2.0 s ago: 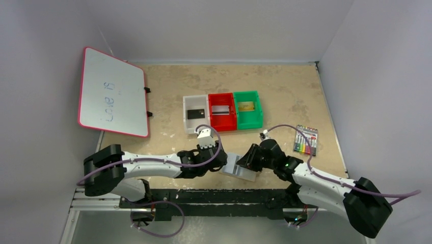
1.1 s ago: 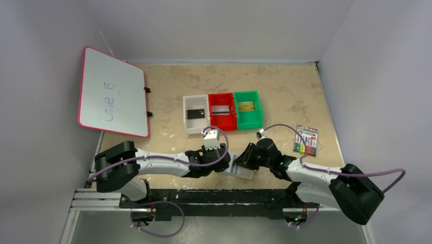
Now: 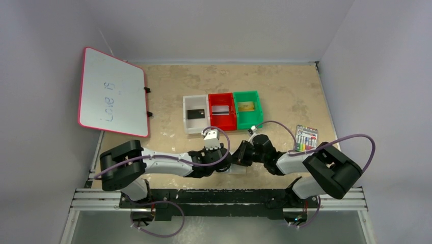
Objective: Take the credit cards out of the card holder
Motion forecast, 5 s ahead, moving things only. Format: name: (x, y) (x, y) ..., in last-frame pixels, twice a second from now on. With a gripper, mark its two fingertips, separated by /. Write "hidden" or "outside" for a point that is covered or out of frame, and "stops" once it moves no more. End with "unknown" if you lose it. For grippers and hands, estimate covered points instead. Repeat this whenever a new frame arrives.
robot's left gripper: (222, 159)/(226, 159) (219, 160)/(225, 159) (215, 158)/(223, 157) (210, 162)/(218, 160) (212, 161)/(218, 160) (211, 160)/(218, 159) (216, 160)/(222, 159) (217, 159)/(222, 157) stops

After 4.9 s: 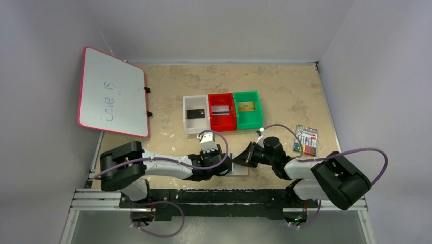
silver credit card: (229, 162) hidden hidden hidden hidden hidden hidden (240, 156) (248, 134) (241, 115) (226, 112)
robot's left gripper: (220, 159)/(223, 159) (220, 160)/(223, 159) (222, 159)/(223, 159) (222, 159)/(222, 159) (224, 159)/(224, 159) (226, 160)/(226, 160) (226, 160)/(226, 160) (225, 159)/(225, 159) (218, 154)/(225, 153) (177, 133)/(193, 129) (150, 129)/(168, 123)
robot's right gripper: (232, 160)/(232, 160) (234, 159)/(234, 159) (232, 158)/(232, 159) (235, 158)/(235, 158) (235, 159)/(236, 159) (234, 157)/(235, 158) (233, 158)/(233, 158) (244, 153)/(244, 153) (253, 131)/(253, 131) (244, 110)/(244, 110) (228, 104)/(228, 104)

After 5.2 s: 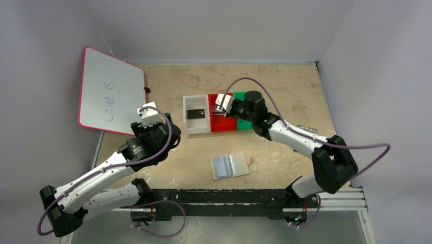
robot's left gripper: (148, 130)/(166, 123) (140, 130)/(159, 124) (138, 131)/(157, 123) stops
robot's right gripper: (223, 102)/(223, 102) (216, 103)/(216, 103) (218, 106)/(218, 106) (216, 106)/(216, 105) (215, 109)/(215, 102) (216, 104)/(217, 104) (219, 113)/(219, 113) (219, 112)/(219, 112) (218, 111)/(218, 111) (220, 107)/(220, 107) (222, 104)/(226, 103)

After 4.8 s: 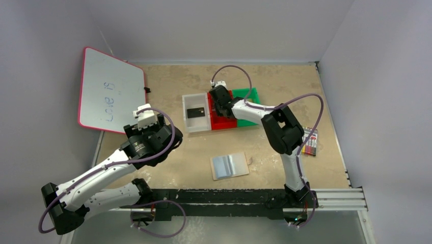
robot's left gripper: (136, 131)/(155, 124) (136, 131)/(155, 124) (135, 131)/(154, 123) (134, 132)/(153, 123) (134, 131)/(153, 123) (134, 131)/(153, 123) (135, 131)/(154, 124) (136, 131)/(155, 124) (136, 131)/(155, 124) (152, 134)/(170, 128) (197, 151)/(209, 149)
robot's right gripper: (221, 108)/(221, 107) (223, 111)/(229, 109) (212, 168)/(222, 164) (213, 172)/(222, 169) (215, 172)/(221, 170) (218, 170)/(218, 170) (223, 162)/(223, 162) (235, 163)/(236, 164) (244, 160)/(251, 162) (228, 152)/(233, 152) (225, 158)/(229, 158)

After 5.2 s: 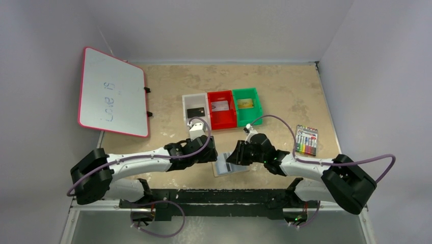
grey card with black stripe: (225, 163) (225, 163) (225, 164) (226, 164) (228, 164) (229, 165) (230, 165) (230, 164) (232, 164) stops
robot's left gripper: (205, 155)/(216, 154) (214, 160)/(223, 159) (217, 162)/(221, 162) (217, 162)/(218, 162) (216, 163)/(216, 163) (221, 159)/(224, 159) (225, 164)/(225, 164) stops
robot's right gripper: (226, 159)/(229, 159) (227, 162)/(229, 162) (226, 164)/(228, 164) (229, 164)/(229, 164) (232, 163)/(232, 163) (232, 165)/(232, 165) (233, 164)/(233, 164) (233, 164)/(233, 164) stops

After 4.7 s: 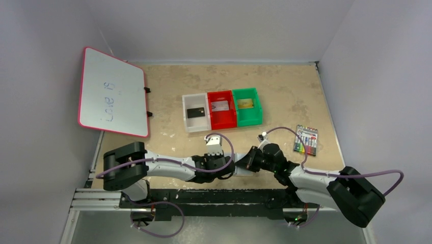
grey card with black stripe: (234, 163) (235, 162) (236, 162) (237, 161) (238, 160) (240, 160) (243, 157) (240, 153) (226, 156) (226, 162) (226, 164)
robot's left gripper: (224, 165)/(224, 165) (225, 164)/(225, 164) (226, 163)/(226, 163) (227, 162)/(227, 162) (226, 162)/(226, 162) (226, 162)/(226, 162) (221, 163)/(222, 163) (205, 148)/(217, 146) (198, 140)/(212, 145) (213, 158)/(219, 164) (220, 166)/(220, 166)
robot's right gripper: (235, 163)/(235, 163) (237, 163)/(237, 163) (240, 163)/(240, 163) (238, 161)/(240, 162) (239, 160)/(239, 160) (244, 160)/(244, 160) (249, 153)/(249, 153) (243, 148)/(243, 148) (229, 153)/(229, 153) (227, 161)/(227, 161) (227, 162)/(227, 162)

